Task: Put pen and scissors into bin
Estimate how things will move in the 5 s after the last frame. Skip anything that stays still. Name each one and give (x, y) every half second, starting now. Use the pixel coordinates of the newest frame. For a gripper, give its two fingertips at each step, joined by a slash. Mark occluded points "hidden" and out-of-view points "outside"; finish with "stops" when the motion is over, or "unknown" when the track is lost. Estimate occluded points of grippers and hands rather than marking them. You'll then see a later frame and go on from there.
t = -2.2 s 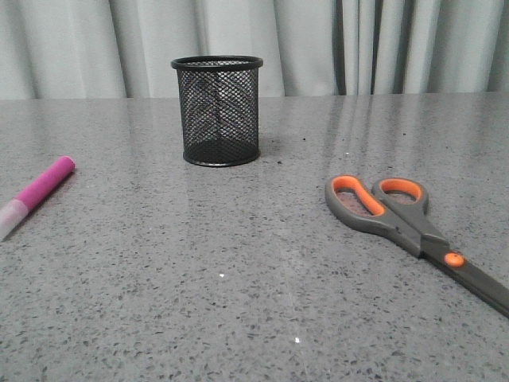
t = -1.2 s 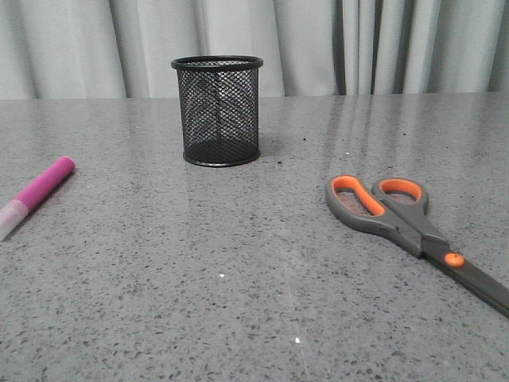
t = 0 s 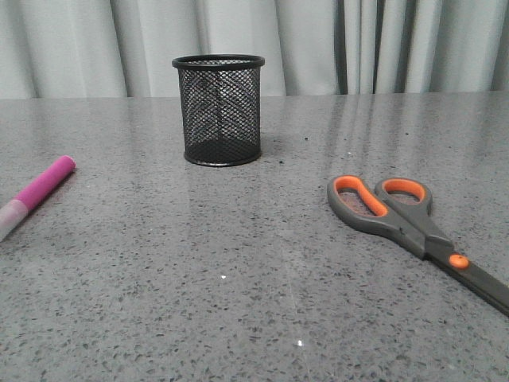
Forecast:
pink pen: (35, 197) (35, 197) (35, 197) (52, 130) (123, 37) (195, 27) (219, 56) (222, 77) (221, 95) stops
left gripper: outside outside (19, 184)/(54, 179) (51, 115)/(75, 116) outside outside outside (206, 29)/(237, 22) outside outside outside

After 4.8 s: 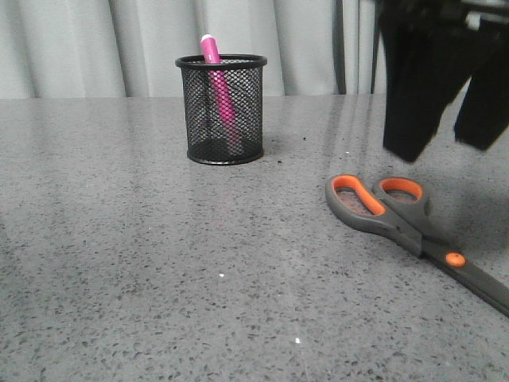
pink pen: (221, 95) (221, 95) (221, 95) (220, 93) (215, 95) (211, 95) stops
grey and orange scissors: (414, 235) (414, 235) (412, 232) (308, 79) (232, 15) (217, 55) (215, 60) (213, 65) stops
right gripper: (404, 159)/(476, 148) (371, 238)/(447, 224) (398, 246)/(437, 236) (310, 95)/(336, 92) outside (204, 36)/(221, 38) outside outside outside outside outside

